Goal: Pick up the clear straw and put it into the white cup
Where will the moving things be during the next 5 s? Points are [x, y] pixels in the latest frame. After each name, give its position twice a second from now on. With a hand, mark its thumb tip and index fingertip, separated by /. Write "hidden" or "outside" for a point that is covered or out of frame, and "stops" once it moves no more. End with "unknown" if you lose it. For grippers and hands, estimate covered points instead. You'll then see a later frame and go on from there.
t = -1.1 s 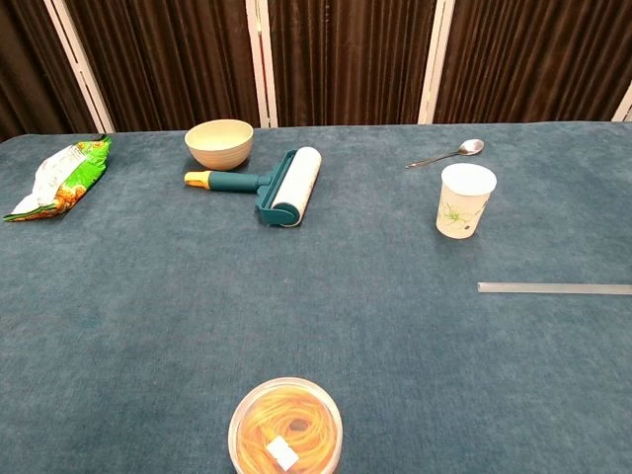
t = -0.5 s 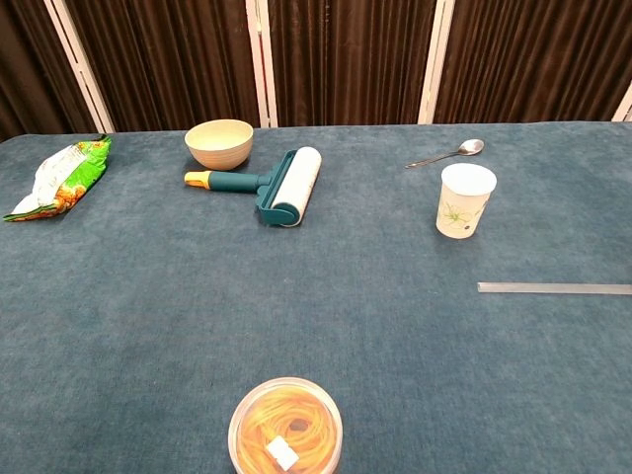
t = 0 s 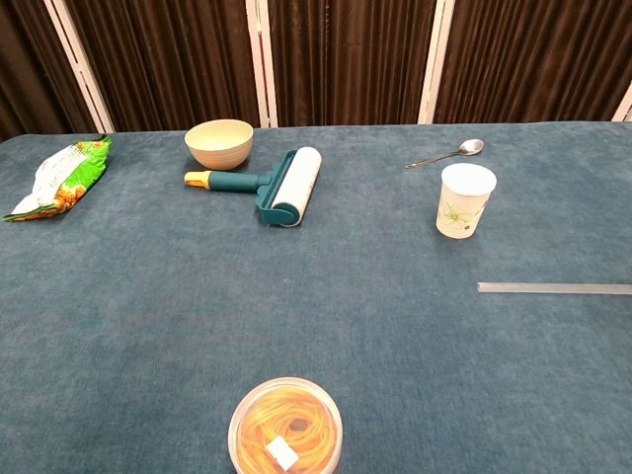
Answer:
clear plastic straw: [562, 288] [562, 288] [562, 288] [562, 288] [562, 288] [562, 291] [569, 274] [580, 243] [550, 104] [476, 55] [469, 89]
right robot hand: outside [523, 264]/[517, 237] [512, 276]/[506, 252] [503, 286]/[500, 265] [508, 292]/[506, 274] [515, 296]/[515, 283] [522, 275]/[525, 263] [530, 238]/[533, 224] [536, 68]/[543, 67] [476, 0]/[484, 0] [466, 44]/[474, 41]

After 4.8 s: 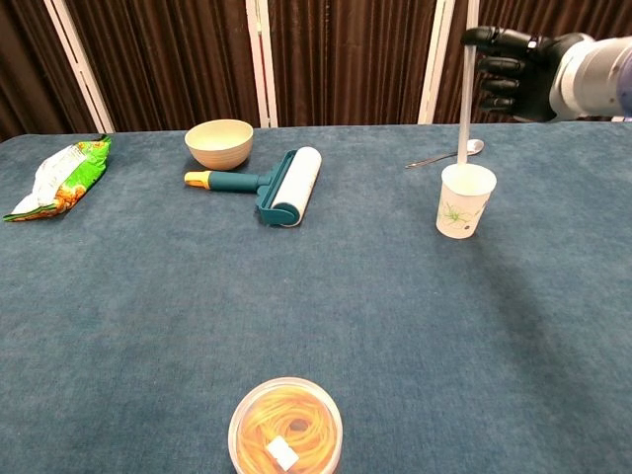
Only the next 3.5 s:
clear plastic straw: [468, 84] [470, 96] [497, 79] [496, 110] [478, 142] [467, 161] stops
right robot hand: [463, 39]/[472, 36] [469, 50]/[478, 48] [499, 44]/[507, 44] [503, 66]/[511, 67] [510, 63]/[519, 63] [536, 41]/[545, 41] outside outside

